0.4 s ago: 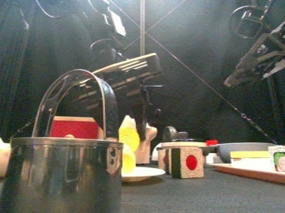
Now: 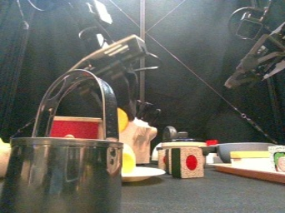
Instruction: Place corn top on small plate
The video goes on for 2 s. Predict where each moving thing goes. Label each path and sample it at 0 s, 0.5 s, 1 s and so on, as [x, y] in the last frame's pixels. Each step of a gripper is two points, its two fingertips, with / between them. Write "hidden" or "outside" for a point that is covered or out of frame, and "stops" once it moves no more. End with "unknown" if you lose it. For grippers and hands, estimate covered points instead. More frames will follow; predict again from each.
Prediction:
yellow toy corn piece: [115, 120] [47, 111] [24, 127] hidden hidden
left gripper: [131, 121]/[108, 119] [56, 117]/[41, 108] [38, 132]/[26, 125] [42, 134]/[26, 130] [45, 137]/[27, 135]

